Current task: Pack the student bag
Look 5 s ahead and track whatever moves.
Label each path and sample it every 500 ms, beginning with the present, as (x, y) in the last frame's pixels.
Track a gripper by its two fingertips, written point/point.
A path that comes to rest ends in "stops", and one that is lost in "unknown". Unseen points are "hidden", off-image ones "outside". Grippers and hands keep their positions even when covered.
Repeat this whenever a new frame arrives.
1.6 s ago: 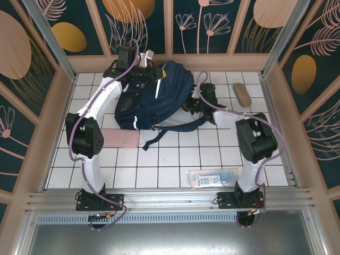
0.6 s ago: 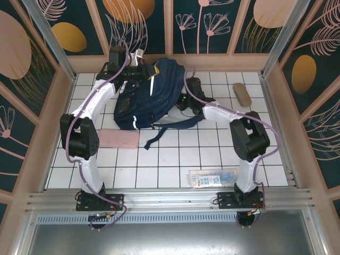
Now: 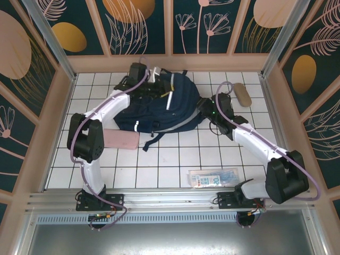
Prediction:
clear plastic packet with blue label: (214, 178) (214, 178) (214, 178) (214, 178) (214, 178) (213, 176) (207, 168) (193, 158) (184, 157) (183, 159) (176, 151)
robot's left gripper: (169, 90)/(172, 88) (175, 129)/(182, 128) (176, 171)/(183, 171) (181, 176)/(187, 176) (185, 180)/(190, 180) (188, 180)/(191, 180) (183, 163)/(183, 163) (171, 156)/(171, 156) (159, 159)/(160, 159) (159, 162)/(159, 162) (152, 158)/(153, 158)
robot's right gripper: (202, 104)/(211, 112) (209, 115)/(219, 123) (212, 121)/(221, 129) (212, 125)/(221, 132) (211, 126)/(220, 134) (212, 128)/(220, 136) (209, 129)/(218, 136) (208, 131)/(219, 139) (207, 139)/(216, 148) (201, 139)/(209, 147) (199, 141)/(206, 148)

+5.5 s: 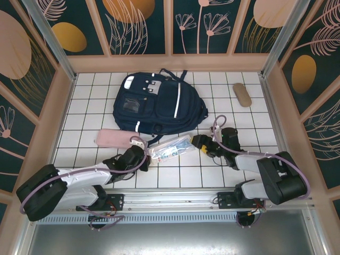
clear plastic packet with blue label: (172, 148) (172, 148) (172, 148) (172, 149) (171, 149) (172, 150) (177, 154) (178, 152) (182, 149) (187, 145) (192, 142)
robot's left gripper: (148, 158)/(149, 158) (148, 158)/(148, 158) (147, 158)/(147, 158) (149, 158)/(149, 158) (149, 159)/(149, 159) (148, 157)/(148, 157) (152, 157)/(152, 157) (154, 151)/(155, 151) (155, 149)/(156, 149) (153, 148)/(161, 148) (163, 109)/(173, 108)
robot's right gripper: (190, 141)/(198, 147) (187, 137)/(195, 143) (181, 137)/(187, 142) (187, 132)/(197, 136) (186, 129)/(194, 135) (179, 136)/(185, 139) (180, 139)/(185, 143) (183, 141)/(188, 145) (187, 142)/(191, 145) (191, 146)/(191, 146) (199, 141)/(200, 142)

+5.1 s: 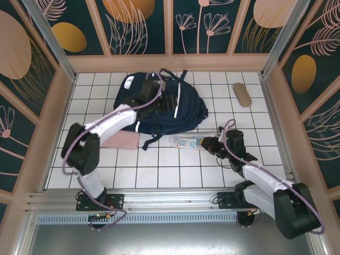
clear plastic packet with blue label: (193, 141) (195, 142) (196, 142) (203, 137) (218, 127) (214, 107) hidden hidden hidden (168, 103) hidden
robot's left gripper: (164, 103)/(174, 102) (175, 102)/(182, 100) (180, 102)/(183, 101) (181, 102)/(181, 102) (165, 80)/(165, 79) (159, 79)/(159, 79) (159, 78)/(159, 77) (155, 75)/(155, 74) (151, 73)/(152, 73) (151, 74)/(152, 74) (151, 77)/(151, 77)
robot's right gripper: (201, 141)/(202, 142) (204, 143)/(205, 143) (204, 142)/(205, 143) (207, 142)/(208, 142) (223, 128)/(223, 129) (220, 110)/(221, 110) (187, 101)/(188, 101) (159, 92)/(165, 100) (166, 90)/(177, 97) (180, 93)/(192, 99) (186, 98)/(197, 102)

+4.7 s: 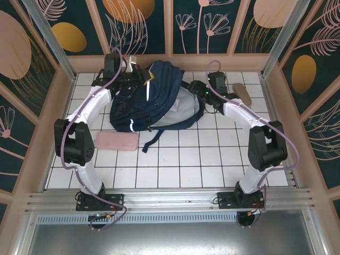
pink pencil case: (117, 141) (117, 141) (117, 141) (116, 141) (116, 141) (117, 143) (118, 147) (119, 148) (121, 149) (123, 149) (126, 140)
robot's left gripper: (151, 76)/(152, 76) (150, 80)/(151, 78) (132, 100)/(141, 92) (99, 135)/(113, 121) (96, 148)/(108, 132) (103, 154)/(112, 138) (105, 154)/(113, 139) (110, 151)/(117, 138) (121, 152)/(126, 140) (126, 153)/(128, 149) (125, 149)/(127, 145)
robot's right gripper: (191, 87)/(202, 94) (177, 104)/(189, 106) (146, 124)/(158, 120) (118, 143)/(128, 137) (116, 137)/(127, 132) (122, 141)/(133, 136) (125, 148)/(136, 144) (122, 151)/(131, 149) (127, 152)/(137, 149) (130, 153)/(138, 151) (145, 157)/(154, 155)

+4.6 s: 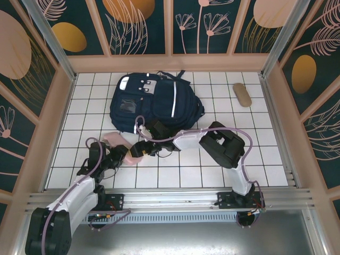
pink pencil case: (123, 149) (127, 138) (130, 127) (133, 118) (132, 118) (145, 116) (177, 112) (216, 107) (215, 108) (215, 110) (214, 112)
robot's left gripper: (126, 154)/(128, 149) (125, 147)/(127, 143) (132, 125)/(133, 123) (138, 125)/(139, 122) (136, 122)/(137, 120) (138, 125)/(140, 119) (141, 103)/(151, 97) (166, 98)/(173, 94) (172, 99)/(179, 96) (173, 101)/(180, 98) (177, 92)/(183, 90)
robot's right gripper: (131, 155)/(140, 152) (147, 153)/(156, 151) (160, 129)/(168, 131) (147, 129)/(151, 134) (144, 127)/(146, 130) (149, 127)/(150, 129) (193, 112)/(195, 114) (217, 116)/(220, 119) (218, 117)/(221, 120) (216, 118)/(219, 121) (215, 121)/(219, 123)

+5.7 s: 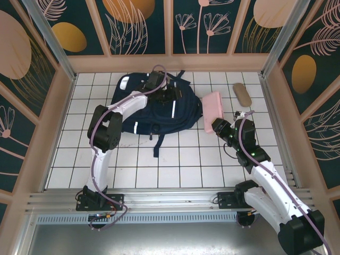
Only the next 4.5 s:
navy blue backpack: (156, 104) (156, 104) (156, 103) (158, 102) (157, 106) (157, 107) (157, 108) (157, 110) (158, 115) (158, 115)
clear plastic packet with blue label: hidden hidden hidden (177, 107) (173, 113) (173, 113) (173, 113) (174, 114) (178, 117) (178, 117)
pink pencil case: (213, 112) (213, 112) (214, 111) (211, 109) (186, 108) hidden hidden hidden hidden hidden
robot's left gripper: (172, 98)/(179, 95) (178, 100)/(183, 97) (179, 99)/(179, 99) (162, 77)/(162, 77) (160, 83)/(160, 82) (158, 84)/(158, 84) (151, 81)/(152, 81) (151, 84)/(151, 84) (159, 97)/(159, 96) (160, 96)/(160, 96)
robot's right gripper: (215, 121)/(218, 124) (214, 121)/(218, 123) (215, 121)/(218, 123) (216, 117)/(219, 120) (188, 114)/(190, 116) (153, 108)/(157, 112) (157, 104)/(166, 109) (192, 92)/(203, 99) (233, 72)/(249, 81) (245, 83)/(258, 93)

